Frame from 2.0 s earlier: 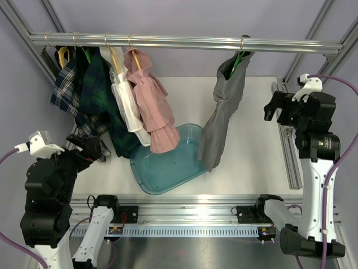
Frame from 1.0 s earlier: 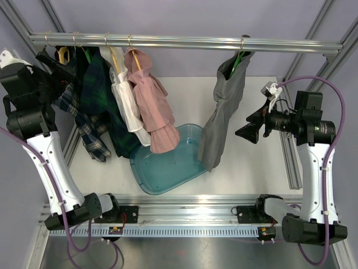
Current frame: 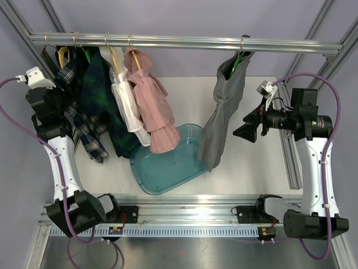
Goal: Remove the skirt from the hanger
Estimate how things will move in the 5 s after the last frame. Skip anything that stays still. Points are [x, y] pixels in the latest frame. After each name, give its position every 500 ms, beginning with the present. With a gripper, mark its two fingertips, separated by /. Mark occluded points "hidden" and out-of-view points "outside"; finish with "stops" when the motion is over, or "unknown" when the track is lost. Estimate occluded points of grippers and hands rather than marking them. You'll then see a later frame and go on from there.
navy plaid skirt: [81, 105] [81, 106] [83, 110] [86, 112] [88, 117] [83, 108] [111, 103] [140, 110] [144, 111] [157, 120] [173, 149]
yellow hanger: [69, 76] [67, 76] [68, 81] [69, 83] [72, 88] [70, 86] [103, 80] [139, 93] [147, 92] [165, 89] [188, 117]
gray pleated skirt on green hanger: [225, 108] [225, 108] [225, 108] [225, 108] [225, 108] [225, 108] [225, 108] [225, 108] [225, 108] [229, 107] [234, 105]
robot's left gripper: [56, 94]/[71, 86] [67, 88]/[69, 88] [69, 92]/[71, 92] [70, 96]/[72, 96] [77, 104]/[79, 104] [69, 119]/[71, 118] [99, 102]/[101, 103] [121, 125]/[122, 126] [120, 127]/[121, 128] [151, 112]/[151, 113] [147, 145]/[148, 147]
robot's right gripper: [234, 132]/[243, 120] [234, 131]/[243, 118] [235, 132]/[244, 119] [235, 133]/[244, 119] [234, 139]/[241, 123] [227, 145]/[229, 124] [218, 130]/[220, 109] [216, 117]/[221, 99] [210, 115]/[215, 99] [212, 115]/[219, 96] [217, 118]/[226, 102]

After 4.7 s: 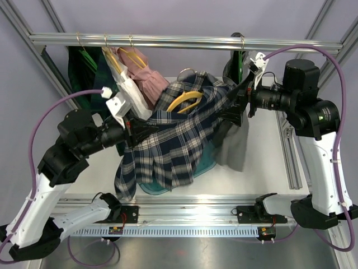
navy plaid skirt: [175, 134] [171, 161] [177, 171] [178, 170] [178, 169] [176, 171] [175, 172] [175, 174] [180, 173] [190, 173] [199, 175]
yellow hanger: [189, 105] [188, 128] [199, 140] [199, 136] [197, 135] [196, 141] [196, 145] [197, 152] [202, 154] [210, 152] [216, 153]
gray pleated skirt on green hanger: [234, 106] [235, 103] [235, 101] [238, 101] [235, 101] stops
teal plastic bin: [171, 159] hidden [171, 159] [171, 159] [171, 159] [171, 159] [171, 159] [171, 159] [172, 159] [176, 159] [180, 158]
robot's left gripper: [157, 126]/[158, 127] [153, 149]/[154, 150] [174, 151]/[174, 153] [172, 149]/[173, 151] [168, 152]/[169, 153] [162, 152]/[163, 154] [165, 156]/[166, 157] [171, 162]/[172, 164] [175, 162]/[175, 164] [178, 157]/[179, 161] [169, 136]/[183, 147]
robot's right gripper: [216, 113]/[226, 95] [214, 119]/[222, 108] [209, 128]/[221, 120] [211, 134]/[222, 127] [218, 128]/[218, 128] [226, 142]/[226, 142] [227, 154]/[232, 142] [219, 153]/[218, 132] [213, 159]/[209, 142] [210, 152]/[210, 152] [220, 152]/[220, 152]

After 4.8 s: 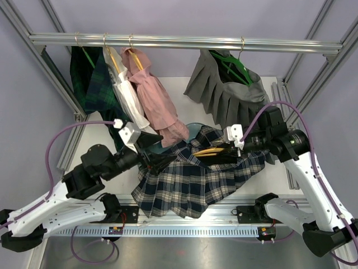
navy plaid skirt: [197, 175] [203, 174] [208, 172] [211, 171] [213, 171] [213, 171] [212, 171] [211, 171] [212, 171] [213, 174] [213, 179]
yellow hanger: [215, 152] [218, 155] [220, 157] [222, 158] [222, 157] [222, 157] [222, 158] [221, 159] [220, 158] [214, 159] [205, 154]
teal plastic bin: [178, 159] [184, 158] [190, 157] [193, 157] stops
robot's left gripper: [164, 138]/[178, 155] [188, 150]/[206, 149] [193, 160]/[196, 160] [174, 154]/[175, 155] [186, 154]/[205, 152] [191, 159]/[196, 160] [181, 156]/[198, 158] [187, 158]/[205, 160] [186, 162]/[186, 162] [164, 162]/[164, 162] [155, 161]/[155, 161]
robot's right gripper: [217, 152]/[217, 152] [224, 153]/[224, 153] [226, 156]/[226, 156] [228, 155]/[228, 155] [229, 157]/[229, 157] [228, 157]/[228, 157] [229, 159]/[229, 159] [226, 159]/[226, 159] [228, 159]/[228, 159] [230, 158]/[230, 158] [227, 153]/[227, 153]

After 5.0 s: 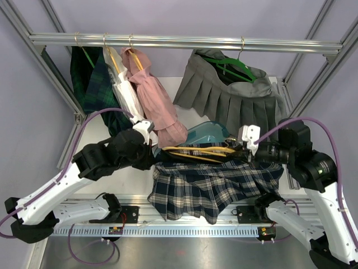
navy plaid skirt: [213, 180] [215, 178] [219, 174] [220, 172] [217, 176] stops
yellow hanger: [204, 154] [202, 141] [200, 137] [197, 142] [191, 147] [188, 150] [186, 152] [177, 150] [140, 126] [105, 106] [68, 111]
robot's left gripper: [155, 161]/[155, 161] [158, 157]/[159, 158] [145, 136]/[159, 156] [178, 146]/[184, 162] [180, 153]/[180, 153] [175, 159]/[175, 159] [173, 161]/[173, 162] [164, 163]/[164, 163] [108, 144]/[109, 144] [96, 133]/[96, 133] [67, 135]/[67, 135]
robot's right gripper: [227, 152]/[227, 152] [222, 139]/[222, 139] [218, 137]/[218, 137] [210, 136]/[210, 136] [212, 147]/[209, 137] [222, 141]/[233, 125] [239, 158]/[251, 140] [248, 149]/[248, 149] [256, 156]/[256, 156] [238, 165]/[250, 148] [232, 160]/[243, 142]

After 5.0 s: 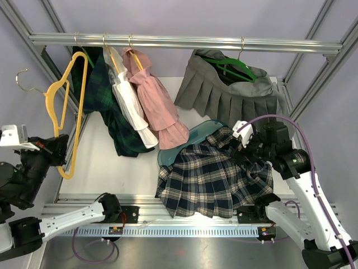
yellow hanger: [65, 111] [56, 104] [63, 97] [63, 93] [63, 92] [76, 95] [78, 94] [67, 95] [74, 92] [71, 81] [68, 89]
robot's left gripper: [67, 134]/[67, 134] [63, 126]/[63, 126] [76, 117]/[77, 117] [70, 110]/[71, 110] [80, 101]/[80, 101] [86, 112]/[86, 112] [85, 105]/[85, 105] [70, 112]/[71, 112] [76, 104]/[77, 103] [72, 90]/[72, 90] [69, 104]/[70, 104]
robot's right gripper: [232, 159]/[243, 142] [229, 156]/[240, 139] [227, 155]/[239, 137] [228, 155]/[239, 137] [228, 155]/[240, 137] [228, 155]/[240, 137] [229, 158]/[240, 139] [227, 158]/[239, 140] [228, 158]/[239, 140] [227, 163]/[238, 144] [226, 165]/[237, 146]

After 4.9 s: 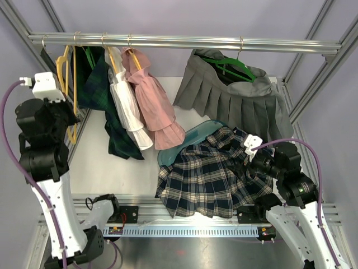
navy plaid skirt: [215, 175] [215, 175] [215, 175] [215, 175] [215, 175] [215, 175] [215, 175] [215, 175] [215, 175] [215, 175] [214, 167]
yellow hanger: [67, 90] [70, 84] [69, 82] [69, 84] [67, 80] stops
robot's left gripper: [70, 103]/[70, 103] [71, 99]/[71, 99] [67, 88]/[67, 88] [73, 96]/[74, 96] [71, 92]/[71, 91] [73, 90]/[73, 90] [70, 93]/[77, 91] [49, 97]/[73, 86] [82, 130]/[102, 121] [90, 146]/[110, 140] [91, 151]/[112, 144]
robot's right gripper: [226, 165]/[237, 146] [225, 165]/[236, 146] [225, 165]/[236, 146] [225, 165]/[236, 146] [225, 165]/[236, 146] [226, 164]/[237, 146] [225, 164]/[237, 146] [225, 166]/[235, 147] [229, 158]/[236, 138] [231, 163]/[237, 145] [230, 128]/[230, 128]

